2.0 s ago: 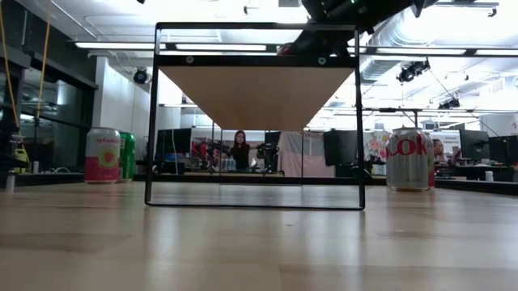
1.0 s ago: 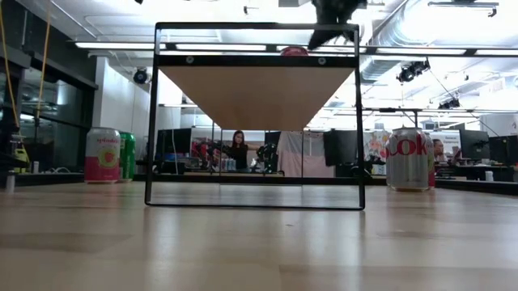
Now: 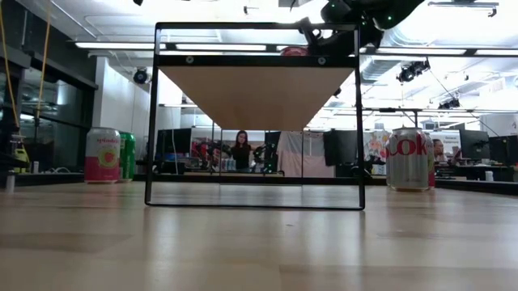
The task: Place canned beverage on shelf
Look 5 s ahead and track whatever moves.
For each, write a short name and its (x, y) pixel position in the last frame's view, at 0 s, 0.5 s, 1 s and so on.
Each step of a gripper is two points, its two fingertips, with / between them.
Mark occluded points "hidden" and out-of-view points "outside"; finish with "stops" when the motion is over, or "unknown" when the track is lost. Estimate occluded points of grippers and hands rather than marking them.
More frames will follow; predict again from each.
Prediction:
robot's left gripper: outside (189, 1)/(189, 1) (188, 2)/(188, 2) (187, 4)/(187, 4) (187, 4)/(187, 4) (187, 4)/(187, 4) (187, 4)/(187, 4) (188, 3)/(188, 3) outside outside outside
robot's right gripper: (285, 76)/(285, 76) (281, 73)/(281, 73) (287, 62)/(287, 62) (322, 50)/(322, 50) (301, 69)/(301, 69) (300, 79)/(300, 79) (301, 83)/(301, 83) (299, 80)/(299, 80) (309, 28)/(309, 28) outside outside/(329, 24)

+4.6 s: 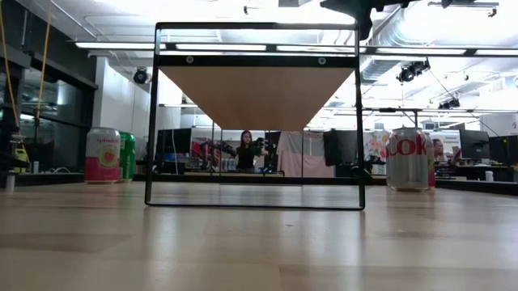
green soda can: hidden hidden hidden hidden hidden hidden hidden hidden hidden (242, 0) (255, 6)
robot's left gripper: outside outside (158, 14)/outside outside outside outside outside outside outside outside outside
robot's right gripper: outside/(319, 4) outside/(330, 26) (327, 18)/(337, 40) (320, 44)/(334, 66) (319, 56)/(331, 78) (320, 57)/(332, 79) (321, 58)/(332, 79) (321, 59)/(332, 79) outside/(306, 38) outside outside/(278, 1)

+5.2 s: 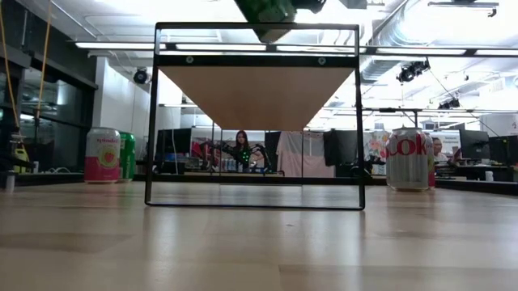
green soda can: (263, 10) (282, 11) (276, 19) (270, 11) (254, 17) (258, 19) (271, 21) (293, 23) (271, 29) (245, 46) (232, 58)
robot's left gripper: outside outside outside/(259, 2) outside (238, 3)/outside (243, 3)/outside outside outside outside outside outside
robot's right gripper: outside/(276, 8) outside/(273, 24) (272, 13)/(269, 29) (266, 24)/(266, 33) (255, 19)/(260, 26) (249, 19)/(255, 28) (266, 21)/(269, 30) (291, 9)/(291, 32) (257, 21)/(268, 45) (220, 56)/(239, 69) (220, 76)/(240, 84)

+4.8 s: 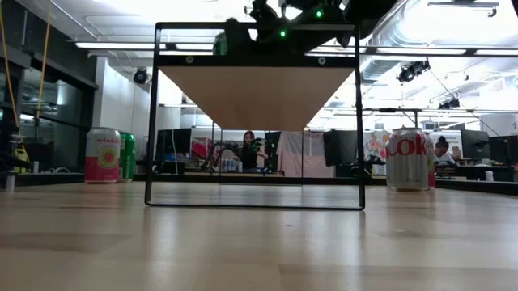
green soda can: (230, 56) (235, 61) (237, 62) (239, 63) (241, 63) (241, 63) (240, 63) (236, 64) (232, 65) stops
robot's right gripper: (218, 71)/(239, 79) (219, 77)/(242, 87) (227, 76)/(249, 83) (259, 60)/(274, 72) (298, 15)/(305, 53) (283, 6)/(292, 36) (261, 71)/(263, 72) (246, 79)/(246, 79) (250, 80)/(250, 80) (248, 77)/(248, 77) (308, 40)/(308, 40)

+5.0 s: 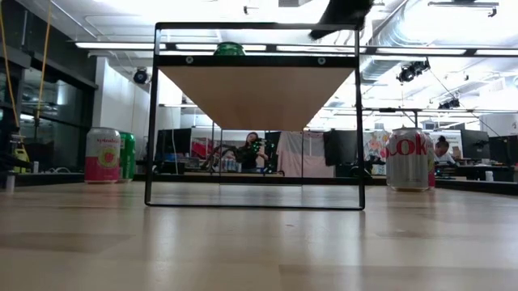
green soda can: (121, 156) (121, 156) (121, 156) (121, 156) (121, 156) (134, 157) (149, 157) (164, 94) (193, 0) hidden (258, 0)
robot's left gripper: outside (149, 55)/(169, 54) (116, 108)/(137, 113) (111, 120)/(132, 127) (107, 128)/(129, 137) (122, 140)/(145, 144) (139, 143)/(155, 144) (150, 88)/(164, 85) outside outside outside
robot's right gripper: (308, 40)/(308, 40) (336, 18)/(336, 18) (333, 27)/(333, 27) (334, 35)/(334, 35) (334, 35)/(334, 35) (336, 37)/(336, 37) (336, 36)/(336, 36) (323, 23)/(323, 23) outside outside outside

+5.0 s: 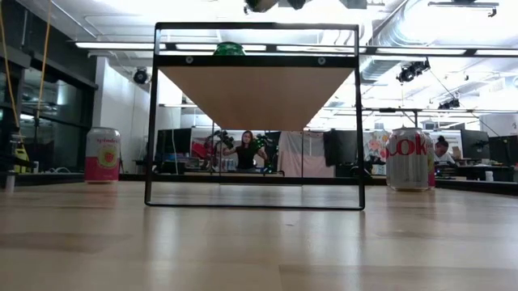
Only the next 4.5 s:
green soda can: (258, 0) (276, 0) (295, 0) (307, 0) (313, 0) (287, 27) (274, 44) (291, 44) (295, 46) (299, 48)
robot's right gripper: outside outside outside outside/(319, 26) outside/(303, 5) (273, 24)/(281, 48) (263, 50)/(273, 70) (264, 64)/(277, 86) (281, 45)/(292, 70) (311, 32)/(316, 57)

